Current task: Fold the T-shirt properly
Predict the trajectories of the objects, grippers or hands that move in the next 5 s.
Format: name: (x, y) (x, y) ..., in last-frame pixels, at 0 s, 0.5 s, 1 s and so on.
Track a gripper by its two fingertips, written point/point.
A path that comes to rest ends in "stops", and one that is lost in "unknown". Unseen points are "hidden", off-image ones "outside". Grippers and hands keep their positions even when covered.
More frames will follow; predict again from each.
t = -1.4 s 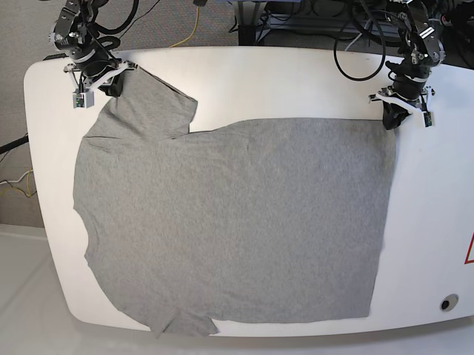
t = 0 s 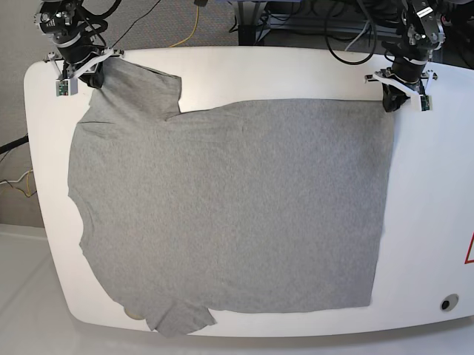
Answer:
robot's left gripper: (392, 111)/(391, 111) (389, 115)/(388, 115) (393, 128)/(393, 128) (392, 123)/(391, 123) (393, 125)/(392, 125) (395, 120)/(395, 120) (398, 128)/(393, 128) (401, 123)/(389, 122) (402, 129)/(388, 128) (406, 136)/(400, 136) (399, 128)/(390, 127)
robot's right gripper: (100, 86)/(99, 86) (90, 91)/(89, 91) (88, 121)/(86, 121) (89, 117)/(88, 117) (88, 113)/(87, 113) (86, 109)/(85, 109) (85, 119)/(84, 119) (87, 116)/(86, 116) (80, 112)/(79, 112) (85, 118)/(84, 118) (99, 123)/(98, 123)

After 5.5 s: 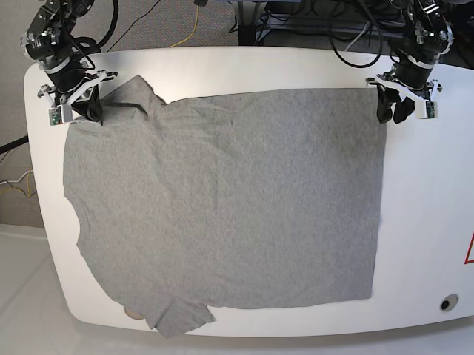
robot's left gripper: (397, 123)/(385, 123) (390, 120)/(378, 120) (389, 121)/(378, 121) (400, 121)/(389, 121) (418, 124)/(407, 125) (418, 121)/(395, 123) (408, 119)/(387, 124) (405, 107)/(385, 113) (404, 95)/(385, 103) (400, 101)/(383, 110) (385, 109)/(367, 116)
robot's right gripper: (98, 120)/(97, 120) (117, 108)/(116, 108) stops

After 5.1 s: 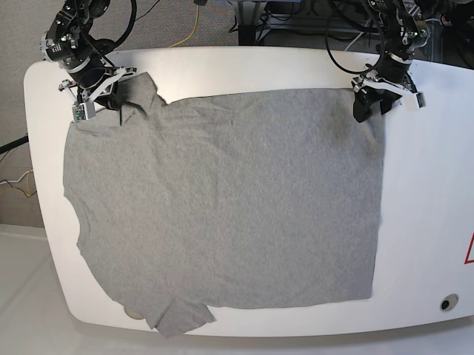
grey T-shirt: (221, 197) (221, 197) (221, 197) (221, 197) (221, 197) (222, 196) (223, 195) (226, 191) (228, 187) (233, 179) (241, 174)
robot's left gripper: (381, 110)/(364, 117) (374, 109)/(356, 116) (366, 108)/(348, 113) (366, 108)/(348, 113) (360, 105)/(359, 106) (363, 106)/(362, 106) (367, 103)/(366, 104) (367, 96)/(366, 96) (368, 89)/(367, 89) (370, 75)/(369, 76) (385, 82)/(384, 82)
robot's right gripper: (118, 109)/(117, 109) (118, 109)/(116, 109) (118, 109)/(116, 109) (118, 109)/(116, 109) (118, 109)/(116, 109) (118, 109)/(116, 109) (118, 109)/(117, 109) (119, 94)/(119, 95) (121, 83)/(120, 83) (121, 77)/(120, 77) (122, 96)/(120, 96)

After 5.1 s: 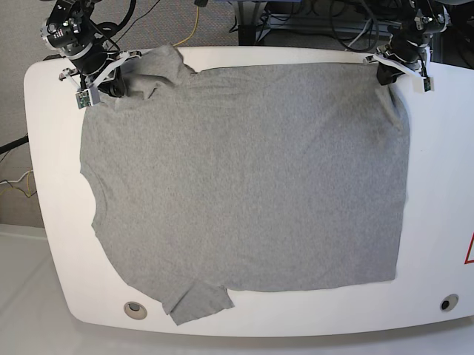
grey T-shirt: (242, 174) (244, 176) (244, 186) (244, 192) (247, 201) (250, 212) (250, 213) (249, 214) stops
robot's left gripper: (388, 85)/(387, 85) (393, 105)/(391, 105) (403, 129)/(402, 130) (404, 140)/(403, 140) (416, 152)/(415, 153) (423, 164)/(422, 164) (427, 172)/(426, 172) (423, 180)/(422, 180) (418, 187)/(417, 187) (415, 191)/(414, 192) (414, 184)/(413, 184)
robot's right gripper: (121, 96)/(120, 96) (133, 109)/(131, 109) (131, 129)/(130, 130) (128, 148)/(127, 148) (126, 163)/(125, 164) (119, 179)/(118, 180) (120, 182)/(119, 182) (140, 185)/(139, 185) (139, 187)/(138, 187) (132, 188)/(131, 189) (128, 189)/(127, 190)

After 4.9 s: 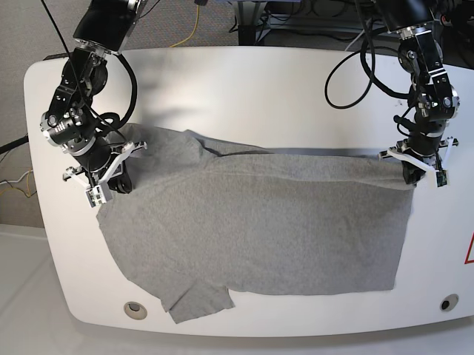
robot's left gripper: (414, 184)/(413, 185) (417, 192)/(416, 192) (420, 194)/(419, 194) (418, 186)/(416, 187) (419, 192)/(417, 192) (419, 197)/(418, 197) (421, 192)/(413, 194) (426, 190)/(403, 195) (430, 197)/(406, 201) (446, 205)/(421, 209) (453, 180)/(429, 185)
robot's right gripper: (128, 191)/(126, 191) (133, 187)/(132, 187) (134, 186)/(133, 186) (139, 193)/(137, 193) (150, 188)/(149, 188) (151, 186)/(150, 187) (147, 186)/(146, 187) (153, 183)/(133, 190) (153, 182)/(134, 189) (147, 181)/(128, 188) (142, 173)/(123, 180)

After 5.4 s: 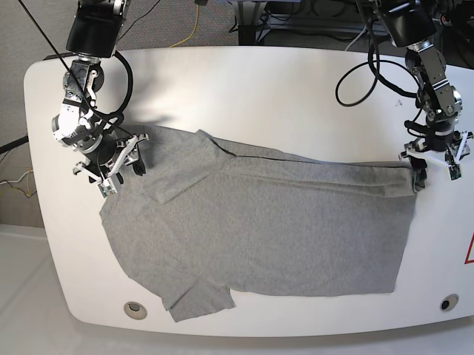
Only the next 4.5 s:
robot's left gripper: (450, 174)/(427, 181) (443, 170)/(422, 179) (441, 168)/(421, 178) (436, 170)/(417, 180) (414, 178)/(403, 182) (407, 179)/(406, 180) (407, 179)/(406, 179) stops
robot's right gripper: (142, 174)/(123, 182) (143, 167)/(124, 175) (142, 167)/(123, 174) (142, 169)/(123, 177) (138, 162)/(119, 170) (122, 159)/(103, 164) (123, 147)/(105, 152) (128, 143)/(109, 148) (129, 138)/(111, 143) (136, 138)/(118, 142)

